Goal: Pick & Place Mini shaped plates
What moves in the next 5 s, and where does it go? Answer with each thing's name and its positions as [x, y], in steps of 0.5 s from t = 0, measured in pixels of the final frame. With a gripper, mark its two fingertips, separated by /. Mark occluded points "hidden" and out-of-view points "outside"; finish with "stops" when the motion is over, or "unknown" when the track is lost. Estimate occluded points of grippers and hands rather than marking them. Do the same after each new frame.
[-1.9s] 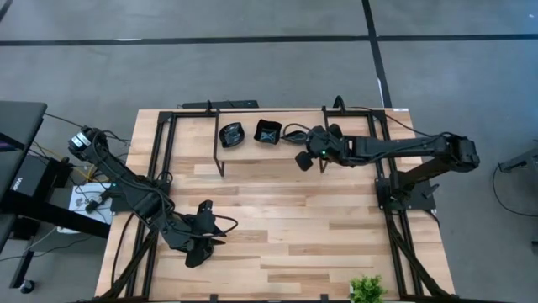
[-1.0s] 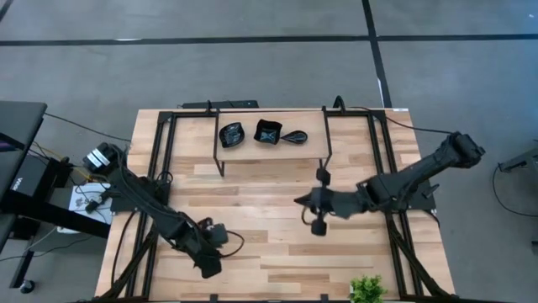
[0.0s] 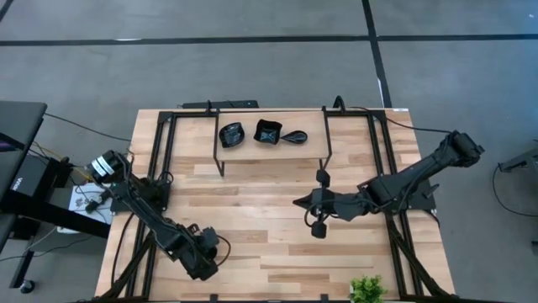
black teardrop mini plate: hidden hidden hidden [281, 189] [292, 158] [299, 136] stops
robot's left gripper: [210, 251]/[213, 258] [214, 255]/[217, 261] [218, 253]/[218, 256] [264, 227]/[264, 228] [298, 154]/[298, 154] [305, 141]/[305, 142] [302, 141]/[302, 141] [301, 138]/[302, 142] [301, 213]/[300, 219] [227, 263]/[227, 269] [183, 255]/[183, 263]
robot's right gripper: [293, 202]/[293, 202] [293, 201]/[293, 201] [294, 203]/[294, 203] [296, 204]/[296, 204] [324, 201]/[324, 201] [326, 188]/[326, 188] [326, 190]/[326, 190] [326, 190]/[326, 190] [326, 190]/[326, 190] [324, 190]/[324, 190] [319, 196]/[319, 196]

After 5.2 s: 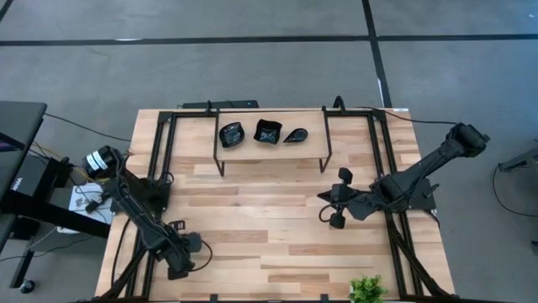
black teardrop mini plate: hidden hidden hidden hidden [237, 215] [282, 161] [296, 132] stops
robot's left gripper: [184, 250]/[184, 257] [192, 253]/[192, 258] [192, 244]/[191, 250] [197, 243]/[197, 245] [240, 227]/[240, 227] [288, 161]/[288, 161] [298, 132]/[298, 133] [298, 135]/[298, 136] [298, 132]/[299, 137] [300, 136]/[301, 142] [255, 151]/[255, 151]

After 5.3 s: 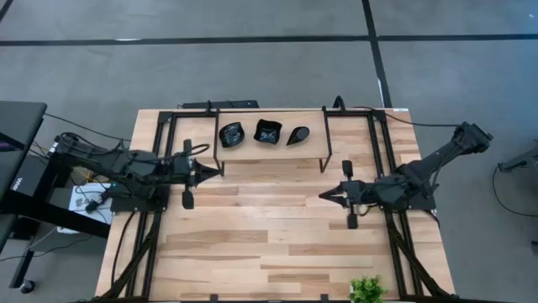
robot's left gripper: [222, 170]/[222, 171] [204, 170]/[204, 171] [203, 173]/[203, 173] [203, 164]/[204, 164] [208, 167]/[208, 168] [212, 171]/[212, 171] [214, 173]/[214, 173] [214, 173]/[214, 173] [214, 173]/[214, 173] [214, 172]/[214, 173] [208, 182]/[208, 182]
robot's right gripper: [320, 197]/[320, 197] [338, 189]/[338, 189] [345, 187]/[345, 187] [338, 176]/[338, 176] [337, 171]/[337, 171] stops

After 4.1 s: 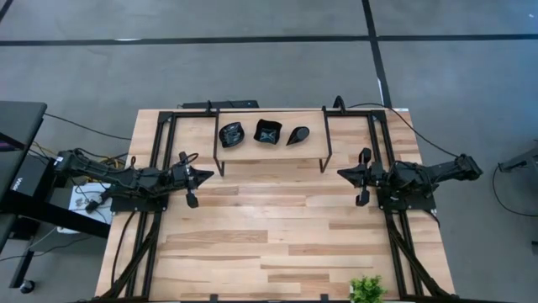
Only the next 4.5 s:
robot's left gripper: [214, 173]/[214, 173] [212, 169]/[212, 169] [209, 183]/[209, 183] [210, 179]/[210, 179] stops

